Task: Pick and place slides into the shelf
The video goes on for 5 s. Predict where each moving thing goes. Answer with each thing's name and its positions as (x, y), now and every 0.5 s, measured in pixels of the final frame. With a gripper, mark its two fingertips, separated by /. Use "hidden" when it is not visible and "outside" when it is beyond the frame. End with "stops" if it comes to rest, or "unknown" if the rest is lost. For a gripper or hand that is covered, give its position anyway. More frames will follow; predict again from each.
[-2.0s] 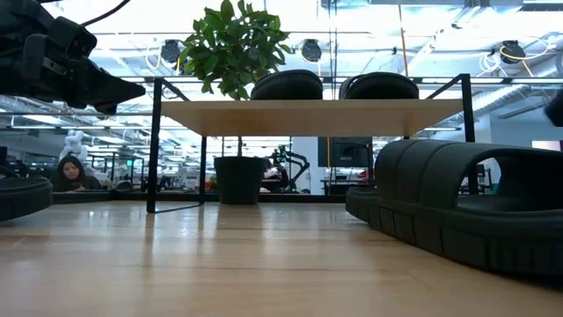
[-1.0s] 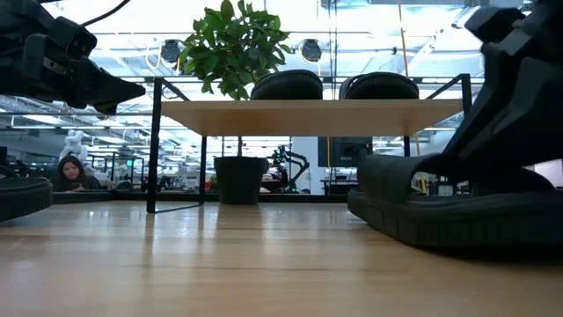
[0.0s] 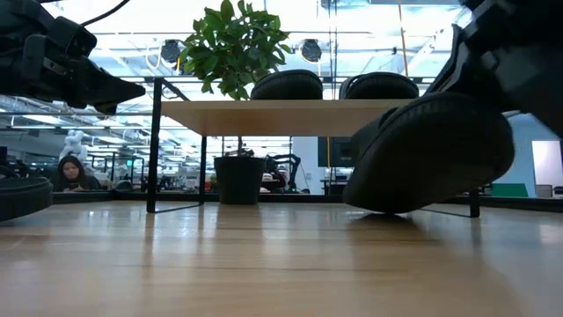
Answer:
black slide sandal: (427, 156) (415, 175) (415, 182) (427, 191) (425, 194) stops
robot's right gripper: (409, 132)/(409, 132) (402, 161)/(402, 161) (391, 165)/(391, 165) (416, 184)/(417, 184) (409, 190)/(409, 190) (414, 186)/(414, 186) (408, 185)/(407, 179) (399, 175)/(398, 162) (406, 158)/(405, 152) (444, 194)/(443, 194) (438, 222)/(438, 222)

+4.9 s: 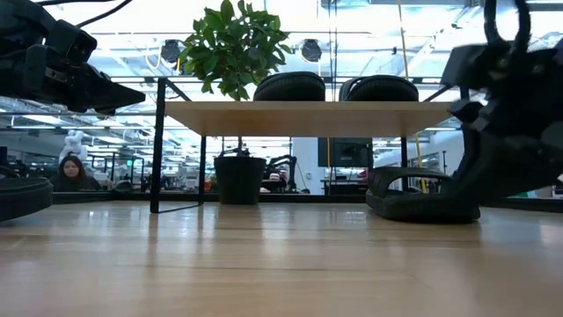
robot's left gripper: (144, 97)/(143, 97) (144, 97)/(143, 97) (144, 97)/(143, 97) (144, 97)/(143, 97) (146, 99)/(144, 99) (146, 99)/(145, 98) (146, 99)/(145, 98) (146, 99)/(145, 98) (146, 94)/(145, 94) (130, 43)/(128, 42) (84, 19)/(80, 16)
robot's right gripper: (439, 217)/(439, 217) (431, 226)/(431, 226) (419, 65)/(419, 65) outside outside outside (472, 16)/(472, 16) (486, 35)/(486, 35) (496, 28)/(496, 28) (478, 26)/(478, 26) (473, 29)/(473, 29)

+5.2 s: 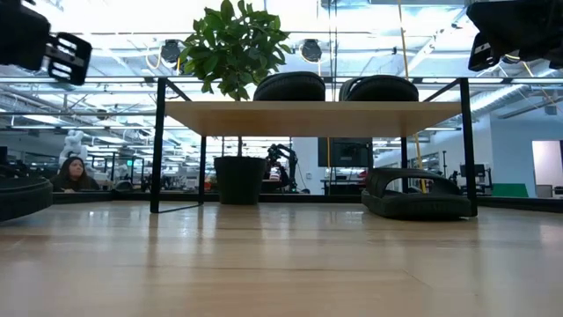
robot's left gripper: (48, 27)/(41, 24) (13, 10)/(4, 5) outside outside outside outside outside outside outside outside outside
robot's right gripper: (473, 29)/(473, 29) (473, 28)/(473, 28) (473, 27)/(473, 27) (474, 22)/(474, 22) (474, 20)/(474, 20) (474, 18)/(474, 18) (476, 11)/(476, 11) stops

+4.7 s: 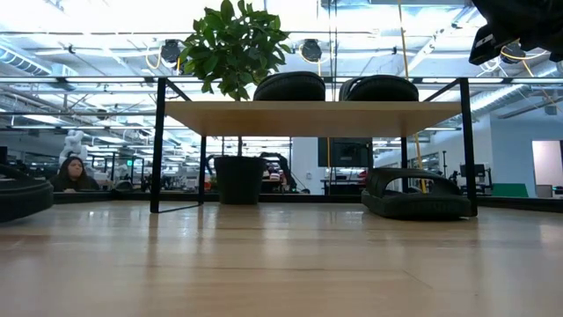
black slide sandal: (19, 198) (19, 199) (21, 203) (24, 207) (26, 210) (91, 111) (148, 95) (187, 107) (201, 131) (214, 155) (221, 166)
robot's left gripper: outside outside outside outside outside outside (183, 57)/(183, 58) (217, 104)/(217, 104) (220, 132)/(220, 132) (230, 149)/(230, 149) (231, 158)/(231, 158)

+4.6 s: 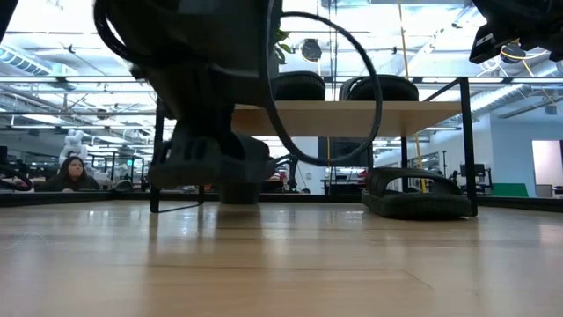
black slide sandal: (217, 160) (222, 167) (227, 174) (231, 179) (232, 183) (233, 186) (231, 190) stops
robot's left gripper: (230, 154)/(230, 154) (229, 165)/(229, 165) (237, 168)/(237, 169) (246, 174)/(246, 174) (245, 175)/(244, 179) (243, 172)/(242, 185) (242, 175)/(240, 197) (257, 150)/(257, 172) (216, 103)/(214, 123) (191, 117)/(191, 118) (191, 18)/(191, 18)

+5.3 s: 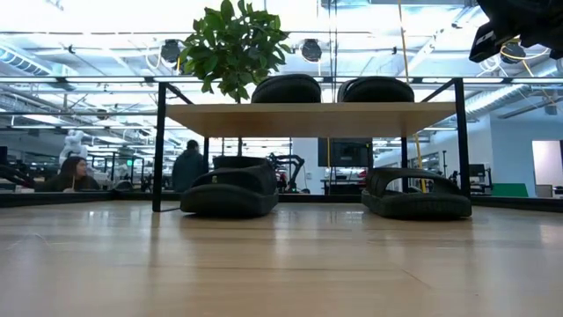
robot's left gripper: outside outside outside outside (136, 61)/(136, 61) (147, 101)/(147, 101) (164, 114)/(164, 114) (169, 113)/(169, 113) (174, 108)/(174, 108) (174, 116)/(174, 116) (173, 119)/(173, 119)
robot's right gripper: (477, 4)/(477, 4) (477, 4)/(477, 4) (478, 0)/(478, 0) outside (451, 22)/(451, 22) (434, 47)/(434, 47) (450, 61)/(450, 61) (455, 58)/(455, 58) (458, 58)/(458, 58) (458, 63)/(458, 63) (458, 64)/(458, 64)

